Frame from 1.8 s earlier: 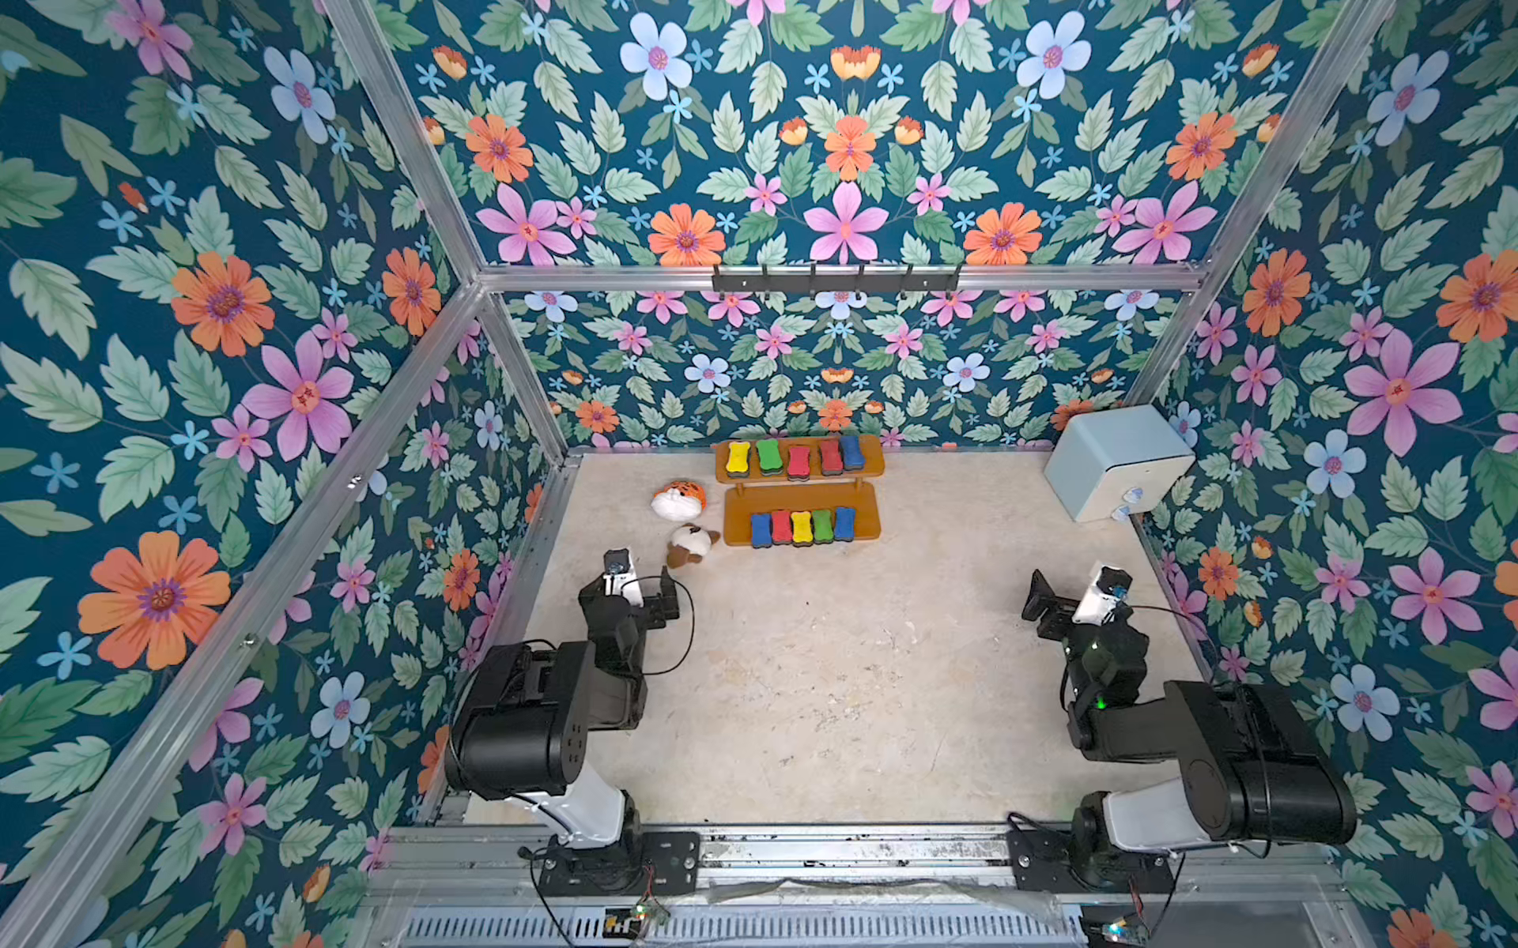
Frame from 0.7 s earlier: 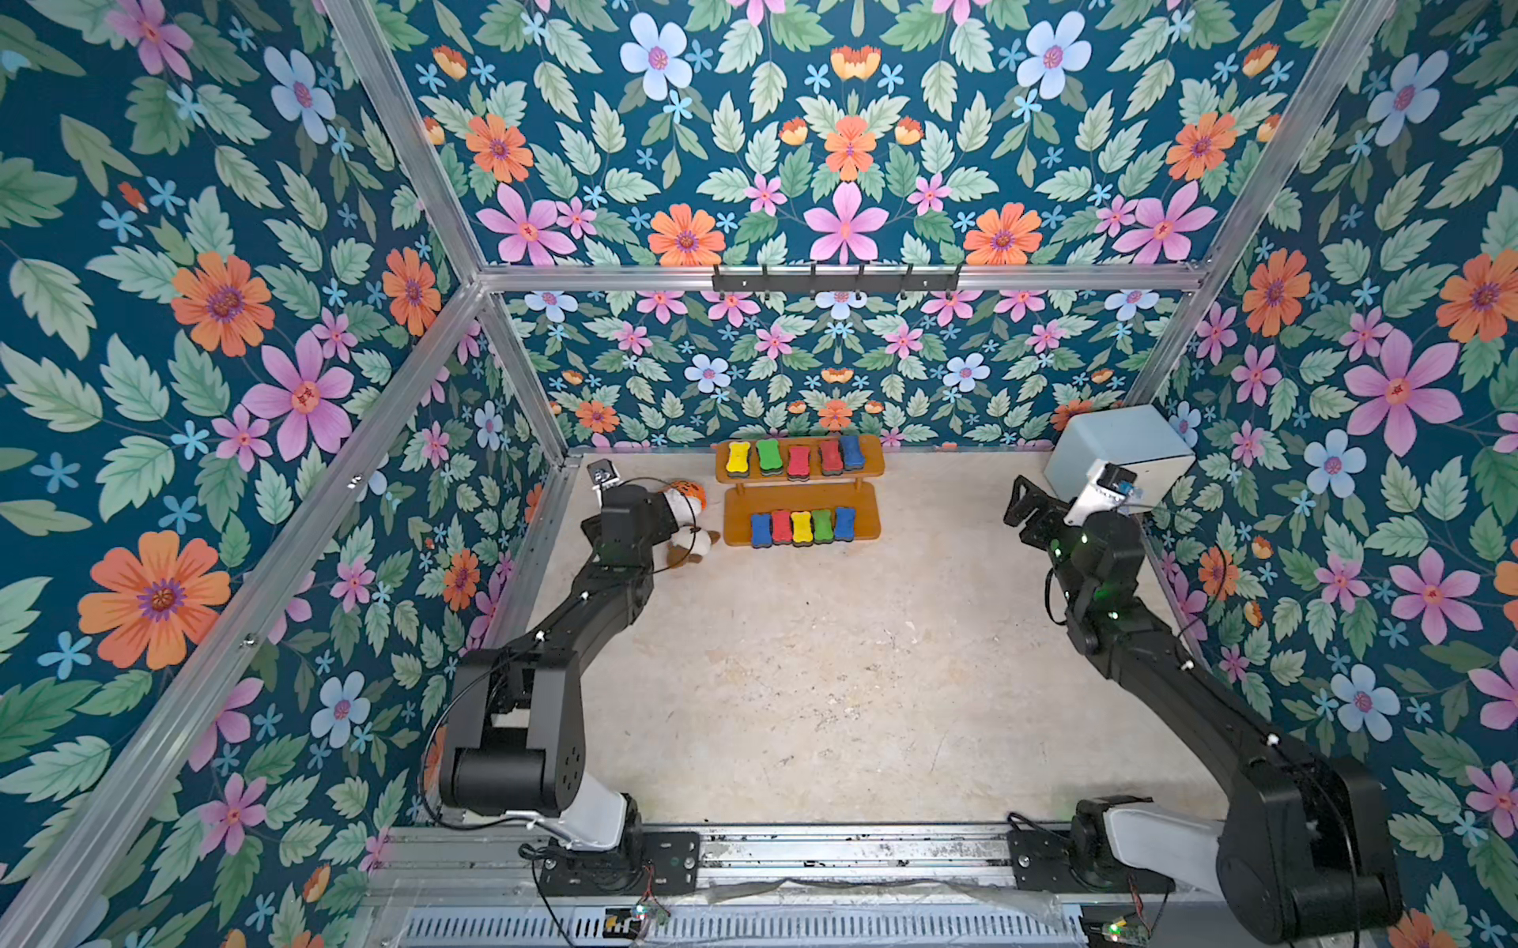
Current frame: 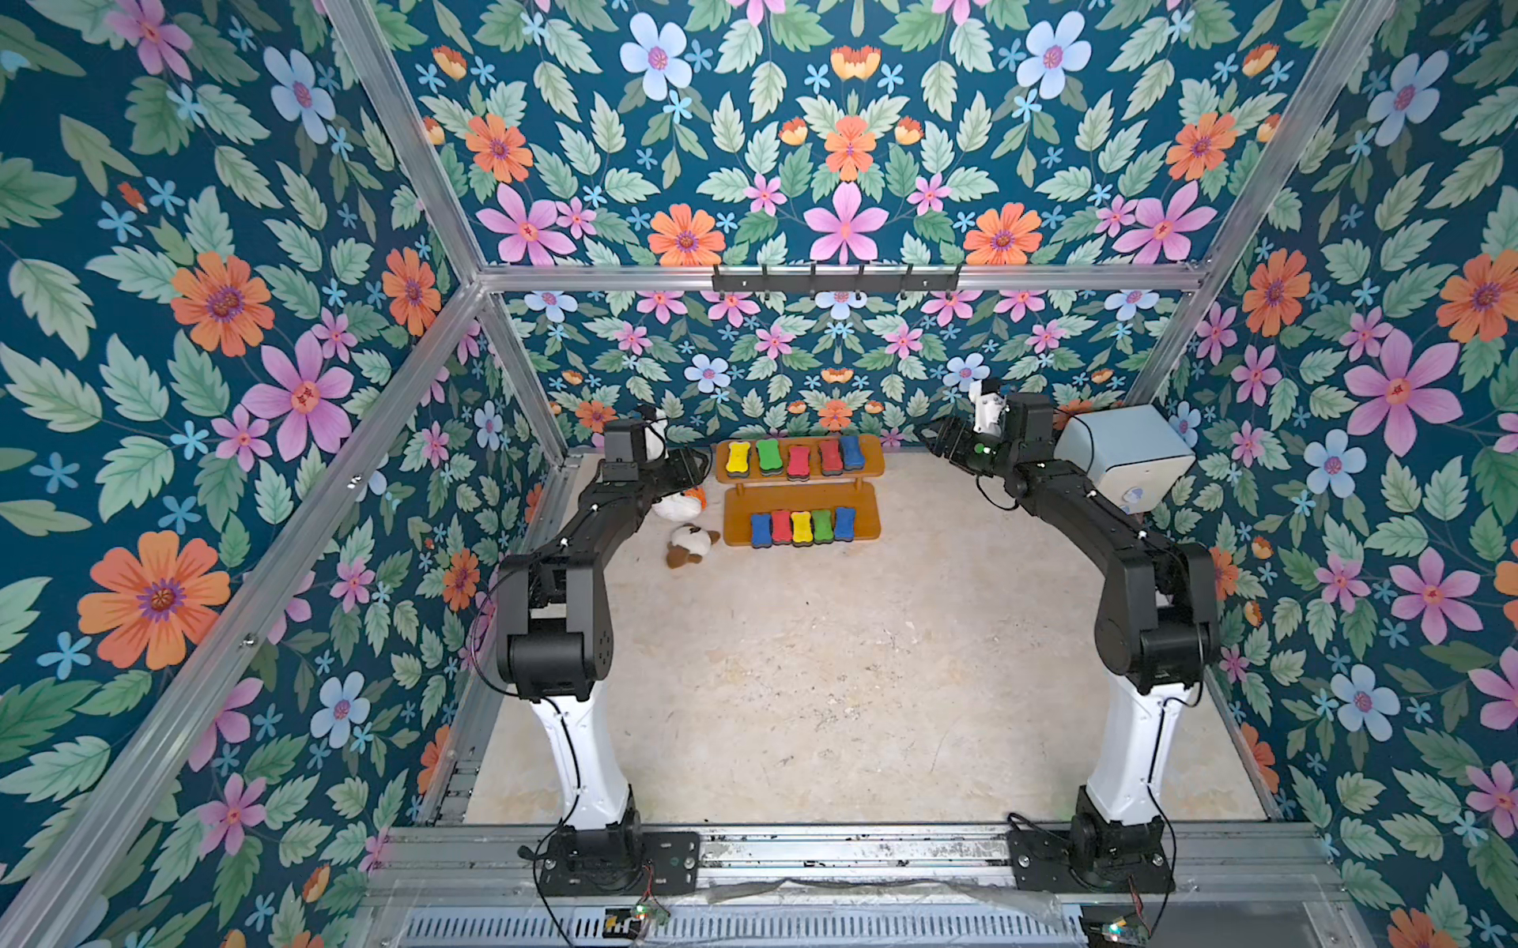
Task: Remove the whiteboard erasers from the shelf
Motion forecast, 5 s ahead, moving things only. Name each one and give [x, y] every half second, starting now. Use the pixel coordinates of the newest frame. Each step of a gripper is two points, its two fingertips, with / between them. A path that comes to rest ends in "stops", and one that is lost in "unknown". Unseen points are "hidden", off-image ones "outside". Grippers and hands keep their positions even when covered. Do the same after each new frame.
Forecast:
blue eraser: [851, 450] [851, 450] [851, 450] [851, 450] [852, 452] [853, 454] [855, 457] [859, 459] [862, 457] [863, 457] [873, 474]
dark red eraser: [830, 455] [830, 455] [830, 455] [830, 455] [831, 457] [832, 459] [834, 461] [838, 462] [841, 461] [842, 460] [852, 477]
robot's left gripper: [684, 465]/[705, 458] [701, 466]/[717, 459] [705, 464]/[717, 458] [706, 464]/[718, 459] [710, 464]/[719, 460] [713, 459]/[715, 458] [712, 469]/[721, 464] [717, 471]/[725, 464] [725, 468]/[731, 461] stops
robot's right gripper: [917, 427]/[939, 439] [899, 423]/[914, 436] [881, 433]/[890, 446] [875, 452]/[881, 462] [875, 454]/[877, 459] [878, 456]/[879, 460] [884, 462]/[886, 466] stops

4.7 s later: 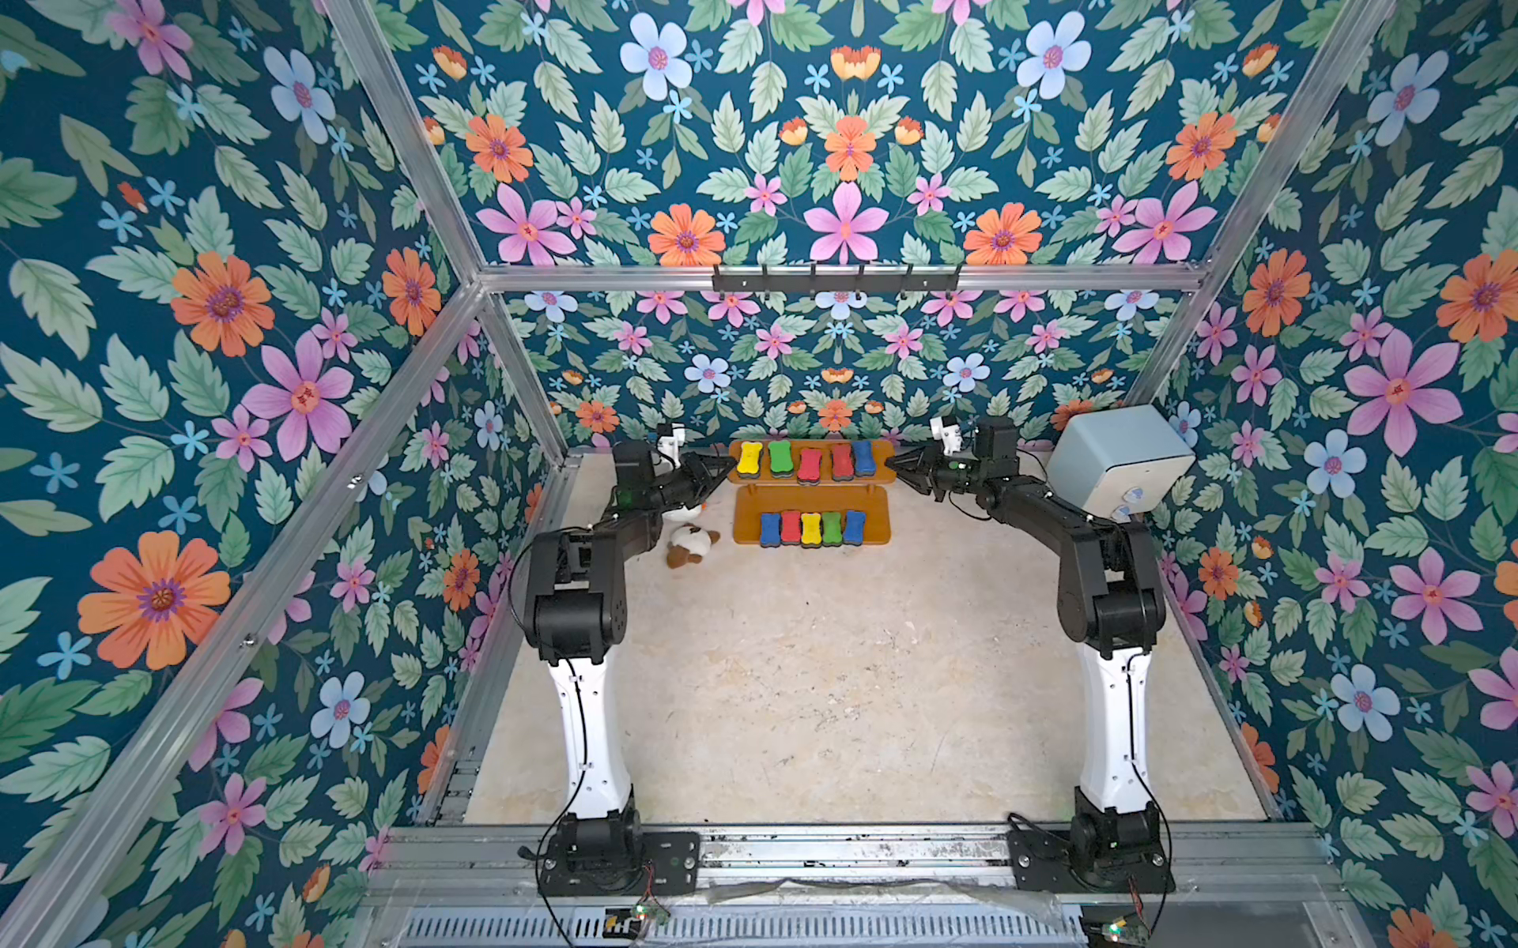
orange two-tier wooden shelf: [811, 493] [825, 519] [839, 545] [851, 567] [856, 577] stops
blue eraser: [863, 457] [879, 485] [895, 512] [909, 533] [916, 544] [919, 545] [923, 545] [923, 545] [923, 546] [925, 547] [938, 555]
dark red eraser: [842, 460] [858, 488] [874, 516] [887, 538] [893, 548] stops
red eraser: [809, 465] [824, 492] [839, 519] [851, 542] [856, 553] stops
green eraser: [780, 455] [793, 481] [807, 507] [818, 531] [824, 544] stops
yellow eraser: [750, 457] [762, 484] [774, 510] [784, 533] [790, 546] stops
blue eraser: [768, 529] [780, 557] [791, 585] [801, 609] [806, 621] stops
red eraser: [790, 526] [802, 554] [814, 582] [825, 606] [830, 617] stops
yellow eraser: [811, 529] [823, 557] [836, 585] [847, 609] [854, 621] stops
green eraser: [832, 529] [846, 557] [859, 585] [871, 608] [878, 619] stops
blue eraser: [854, 529] [869, 557] [884, 585] [896, 607] [901, 617] stops
robot's left gripper: [731, 464]/[733, 461] [736, 474]/[738, 470] [751, 512]/[754, 508] [764, 546]/[768, 543] [766, 556]/[773, 551] [752, 560]/[768, 554] [735, 539]/[758, 532] [740, 535]/[766, 531] [738, 539]/[766, 535] stops
robot's right gripper: [888, 462]/[890, 466] [894, 470]/[896, 474] [915, 513]/[918, 518] [935, 543]/[939, 547] [942, 549]/[946, 554] [950, 549]/[955, 553] [964, 525]/[976, 535] [928, 531]/[943, 538] [925, 536]/[935, 541] [930, 541]/[931, 542] [945, 538]/[946, 539]

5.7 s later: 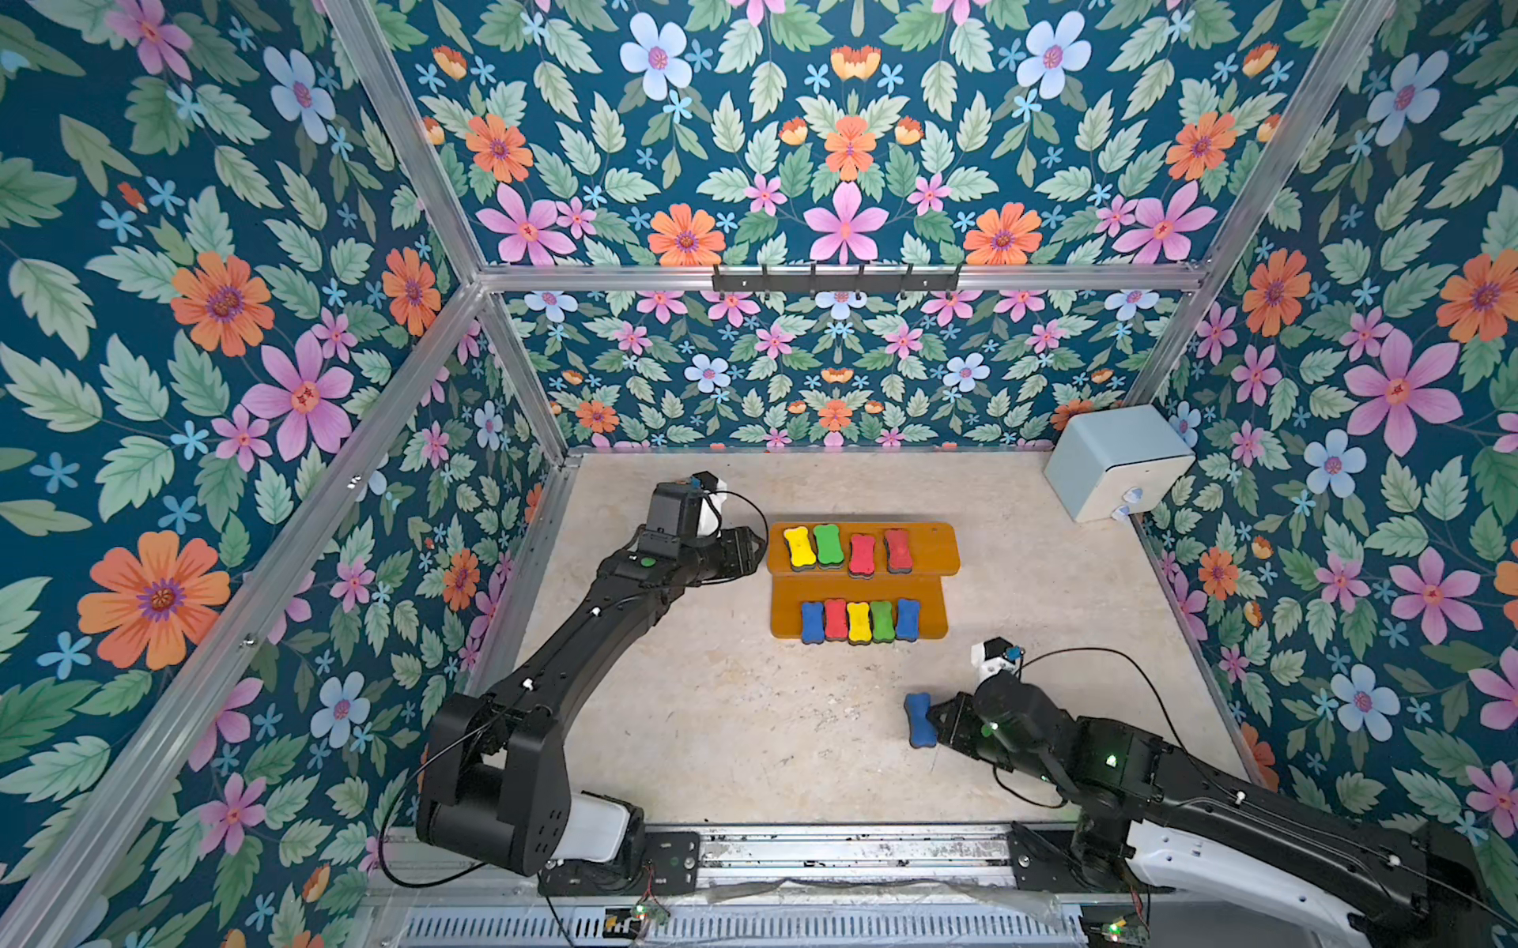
blue eraser: [920, 720] [925, 759] [931, 783] stops
dark red eraser: [899, 550] [899, 550] [899, 550] [899, 550] [899, 550] [899, 550] [899, 550] [899, 550] [900, 551] [900, 583] [894, 677]
robot's left gripper: [733, 549]/[763, 545] [735, 552]/[764, 548] [734, 552]/[764, 548] [735, 547]/[765, 543] [752, 533]/[782, 529] [758, 520]/[787, 516] [757, 520]/[787, 517] [757, 523]/[786, 520] [756, 528]/[784, 526] [751, 532]/[780, 529] [744, 564]/[773, 560]
robot's right gripper: [927, 715]/[928, 715] [932, 769]/[933, 770] [942, 782]/[943, 783] [942, 776]/[950, 781] [932, 697]/[945, 704] [923, 569]/[936, 575] [907, 538]/[921, 544] [901, 546]/[913, 551] [905, 550]/[905, 550] [910, 557]/[911, 558] [897, 688]/[899, 689]

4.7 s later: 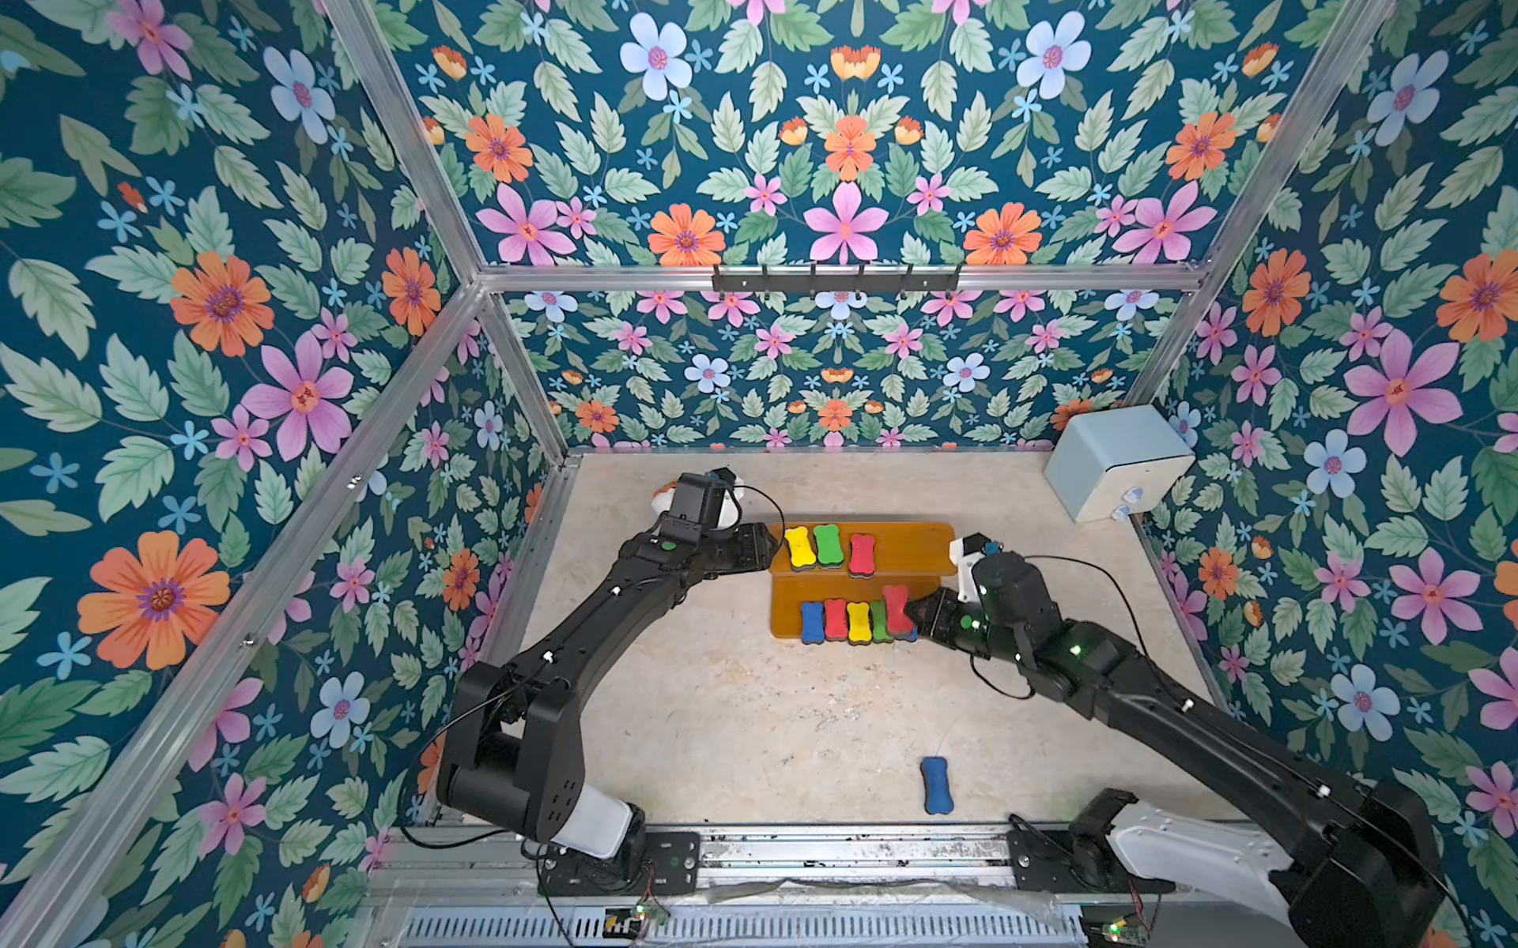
dark red eraser: [899, 609] [889, 737] [895, 762] [898, 783] stops
robot's left gripper: [747, 548]/[776, 545] [746, 562]/[775, 558] [748, 560]/[776, 556] [748, 559]/[777, 555] [749, 558]/[777, 554] [760, 543]/[789, 539] [760, 520]/[789, 516] [753, 519]/[782, 516] stops
robot's right gripper: [905, 608]/[906, 608] [897, 739]/[898, 739] [905, 775]/[906, 776] [908, 787]/[909, 787] [905, 784]/[913, 789] [896, 704]/[906, 710] [897, 565]/[908, 571] [870, 534]/[884, 540] [867, 546]/[881, 552] stops

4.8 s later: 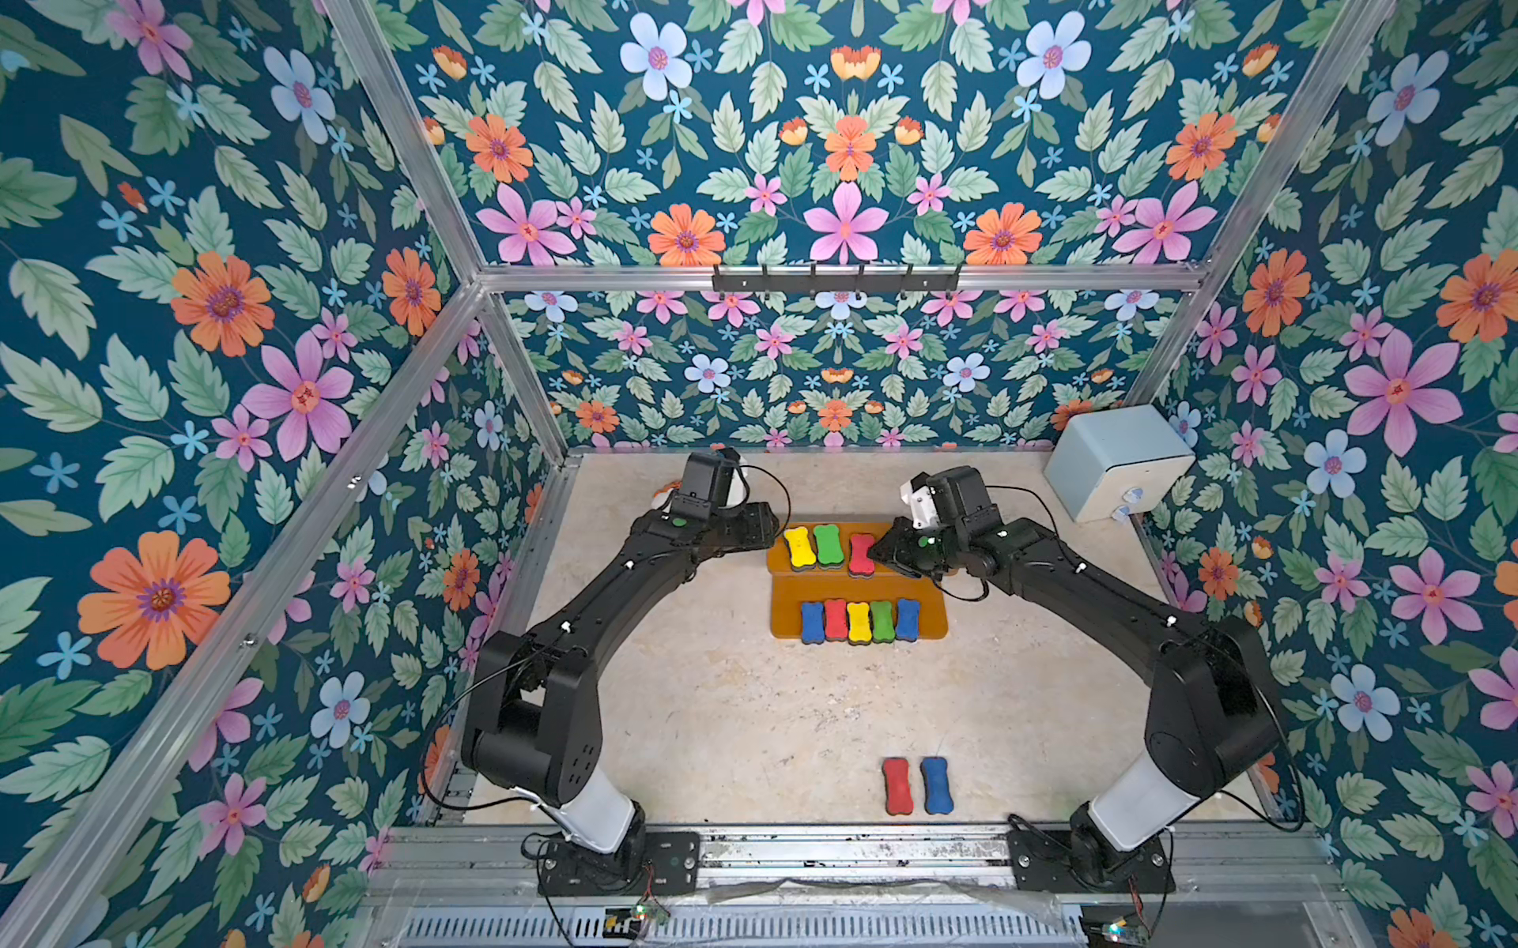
red eraser: [861, 555] [865, 555] [867, 557] [863, 611] [855, 714] [852, 766] [851, 788] stops
robot's right gripper: [869, 552]/[873, 554] [873, 552]/[875, 553] [877, 550]/[878, 550] [875, 591]/[876, 592] [864, 713]/[865, 713] [857, 780]/[859, 781] [864, 790]/[866, 791] [861, 790]/[866, 791] [855, 771]/[864, 774] [860, 629]/[871, 634] [847, 547]/[861, 552]

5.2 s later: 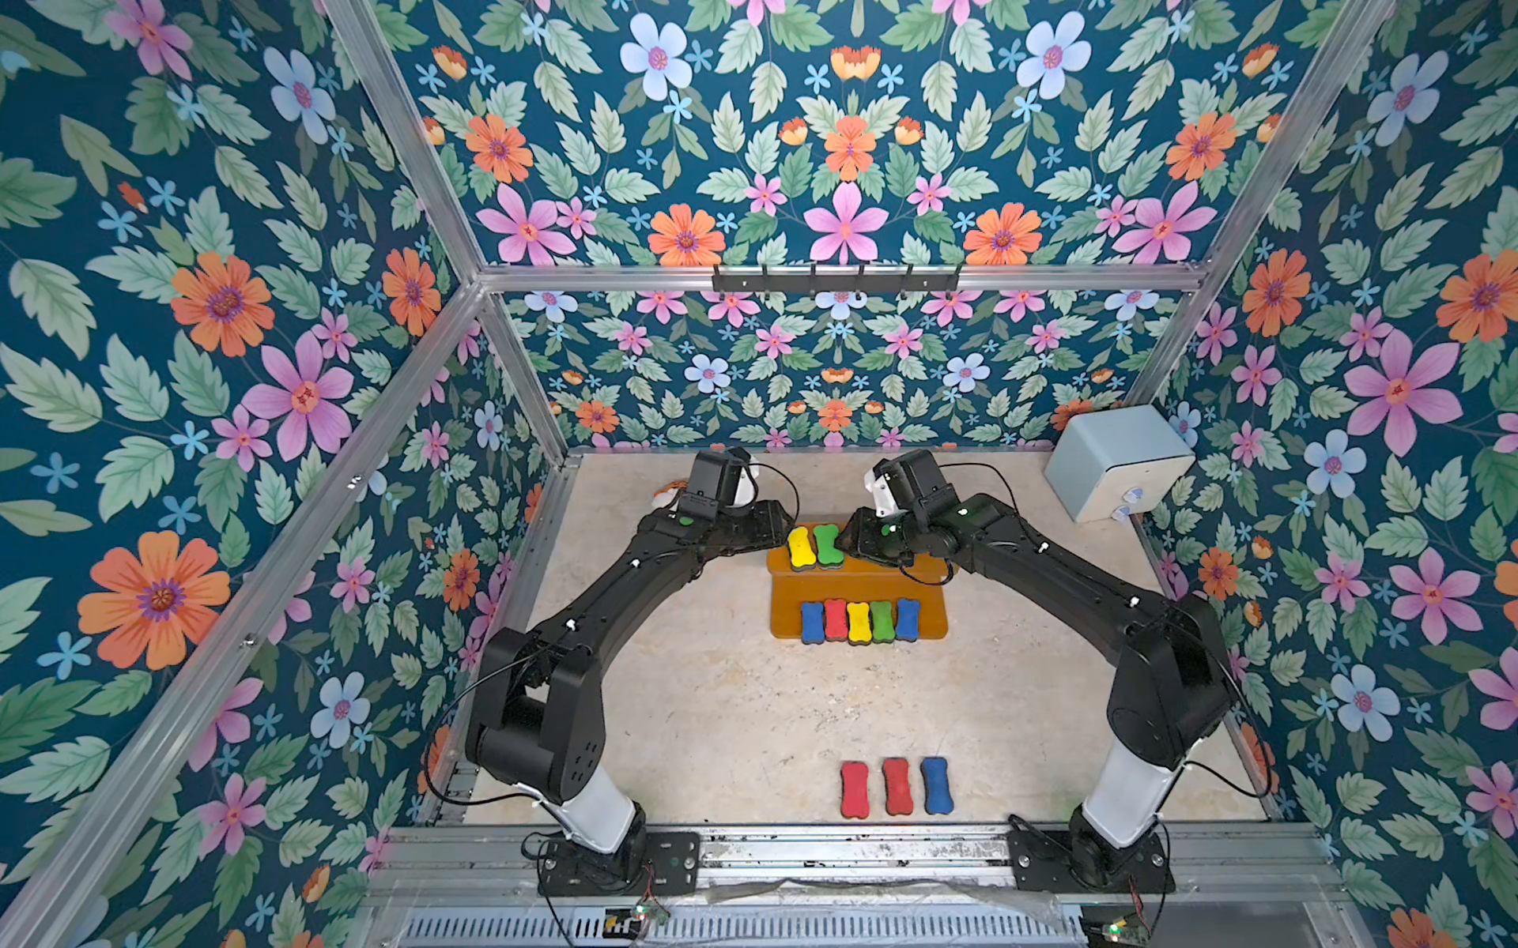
green eraser: [828, 545] [828, 545] [828, 545] [832, 549] [837, 559] [835, 584] [822, 661] [809, 737] [803, 779] [807, 788] [809, 792]
robot's left gripper: [764, 528]/[791, 523] [761, 532]/[788, 527] [760, 532]/[787, 527] [757, 526]/[784, 521] [752, 529]/[780, 523] [746, 543]/[774, 538] [739, 575]/[766, 570] [735, 579]/[763, 574] [733, 578]/[761, 574] [732, 577]/[761, 573] [737, 563]/[766, 559]
robot's right gripper: [837, 542]/[853, 547] [832, 539]/[846, 543] [833, 541]/[841, 543] [837, 546]/[841, 546] [848, 553]/[849, 553] [843, 577]/[844, 578] [819, 704]/[821, 704] [817, 757]/[819, 757] [814, 780]/[815, 781] [817, 786]/[824, 789] [810, 725]/[824, 731]

